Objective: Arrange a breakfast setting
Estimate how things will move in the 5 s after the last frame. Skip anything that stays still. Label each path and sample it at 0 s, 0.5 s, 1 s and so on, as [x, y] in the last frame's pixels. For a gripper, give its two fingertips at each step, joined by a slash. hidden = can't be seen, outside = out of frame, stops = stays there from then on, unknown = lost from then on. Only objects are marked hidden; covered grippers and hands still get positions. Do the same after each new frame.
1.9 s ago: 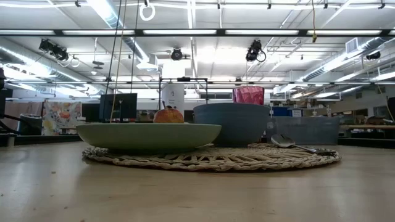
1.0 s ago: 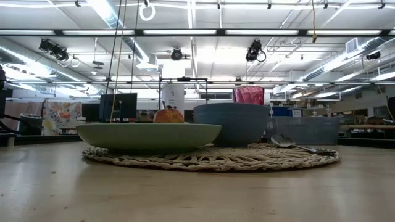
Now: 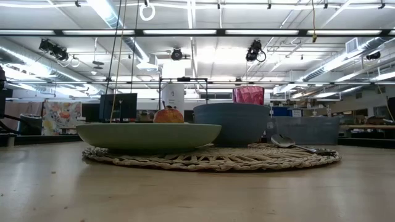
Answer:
robot's left gripper: outside outside outside outside outside outside outside [182, 4]/outside [170, 26]/[183, 2] [165, 37]/[180, 17] [188, 73]/[210, 58]
robot's right gripper: outside outside outside outside outside outside outside outside outside/[320, 2] outside outside

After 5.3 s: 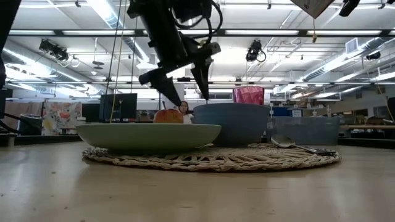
blue bowl: [231, 125] [231, 125] [231, 125] [228, 121] [223, 112] [212, 43] [133, 60] [125, 123] [125, 128] stops
green plate: [149, 137] [149, 137] [149, 137] [137, 137] [122, 138] stops
orange cereal box: [311, 2] [310, 3] hidden hidden hidden hidden [292, 1] [246, 4] [207, 15] [196, 35] [188, 49]
robot's left gripper: [181, 104]/[207, 96] [185, 114]/[207, 106] [192, 123]/[206, 118] [197, 120]/[198, 119] [190, 111]/[191, 110] [186, 54]/[186, 54] [116, 55]/[116, 55] [109, 114]/[109, 114] [105, 117]/[110, 117] [104, 95]/[114, 92] [103, 79]/[112, 73]
robot's right gripper: outside outside outside outside outside outside outside outside [248, 2]/[246, 18] [238, 21]/[237, 35] [232, 32]/[232, 45]

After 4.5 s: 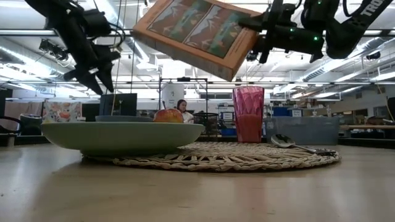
orange cereal box: [196, 35] [188, 49] [184, 57] [184, 61] [184, 65] [184, 64] [183, 61] [182, 62] [180, 65] [177, 61] [178, 61]
robot's left gripper: [104, 95]/[114, 92] [103, 79]/[112, 73] [103, 75]/[111, 68] [104, 75]/[111, 68] [106, 73]/[113, 66] [105, 72]/[110, 64] [104, 66]/[109, 57] [105, 64]/[110, 55] [111, 57]/[114, 45] stops
robot's right gripper: [238, 21]/[237, 35] [232, 32]/[232, 45] [222, 39]/[224, 51] [217, 42]/[220, 52] [215, 42]/[219, 51] [215, 41]/[218, 50] [214, 37]/[216, 45] [213, 33]/[215, 40] [211, 38]/[212, 44] [209, 32]/[211, 38] [209, 33]/[211, 38]

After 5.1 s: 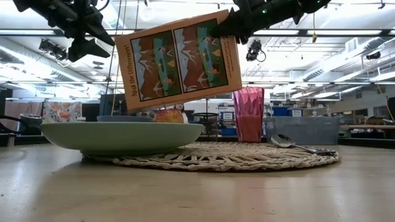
orange cereal box: [178, 62] [179, 67] [180, 73] [180, 76] [179, 76] [178, 75] [178, 74] [177, 70] [180, 68] [177, 64] [177, 68]
robot's left gripper: [111, 57]/[114, 45] [111, 57]/[114, 45] [111, 57]/[114, 45] [111, 57]/[114, 45] [113, 55]/[116, 43] [115, 53]/[118, 41] [115, 52]/[118, 40] [118, 50]/[121, 37] [119, 48]/[122, 35] stops
robot's right gripper: [209, 33]/[211, 39] [209, 35]/[215, 46] [207, 39]/[215, 53] [207, 43]/[215, 58] [208, 46]/[217, 60] [208, 45]/[217, 60] [207, 43]/[216, 59] [206, 41]/[214, 56] [205, 38]/[212, 50] [204, 36]/[208, 41] [204, 35]/[210, 43]

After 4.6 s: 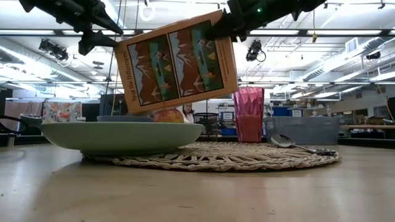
orange cereal box: [177, 64] [177, 69] [178, 72] [183, 72] [182, 68] [179, 62] [179, 61] [182, 64] [183, 64] [181, 62] [178, 57]
robot's left gripper: [121, 46]/[123, 34] [121, 45]/[123, 33] [121, 45]/[123, 33] [121, 45]/[123, 33] [121, 45]/[123, 33] [122, 43]/[124, 31] [122, 43]/[124, 30] [118, 18]/[119, 4] outside outside outside
robot's right gripper: [204, 36]/[208, 40] [204, 37]/[211, 46] [207, 43]/[216, 57] [207, 43]/[217, 57] [206, 33]/[213, 43] [205, 30]/[209, 36] [203, 27]/[207, 31] [205, 30]/[213, 41] [205, 31]/[215, 45] [205, 30]/[213, 42] [203, 24]/[211, 37]

